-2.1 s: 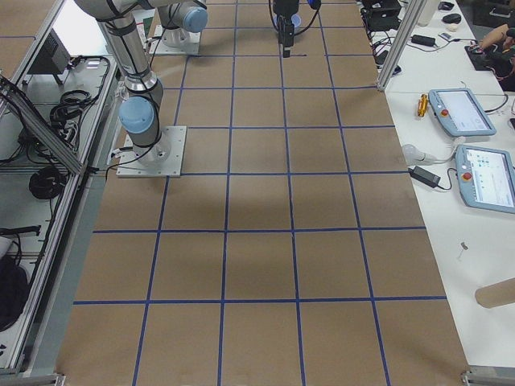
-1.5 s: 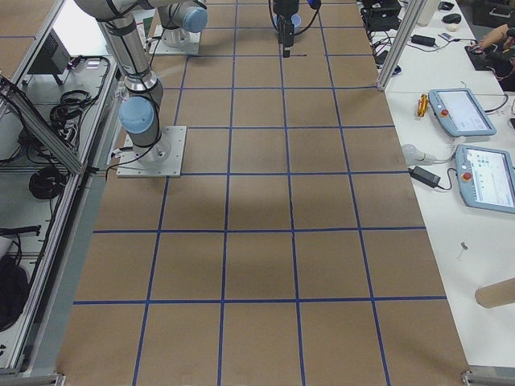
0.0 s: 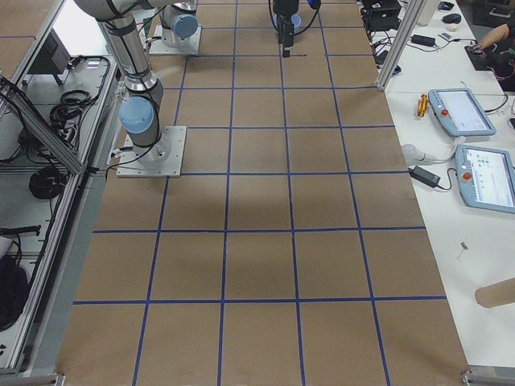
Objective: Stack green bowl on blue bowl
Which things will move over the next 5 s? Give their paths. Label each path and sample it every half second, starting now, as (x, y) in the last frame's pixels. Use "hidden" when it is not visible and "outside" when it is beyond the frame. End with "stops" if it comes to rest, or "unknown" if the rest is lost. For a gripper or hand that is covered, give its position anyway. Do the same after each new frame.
green bowl: hidden hidden hidden (295, 9) (294, 13) (294, 16) stops

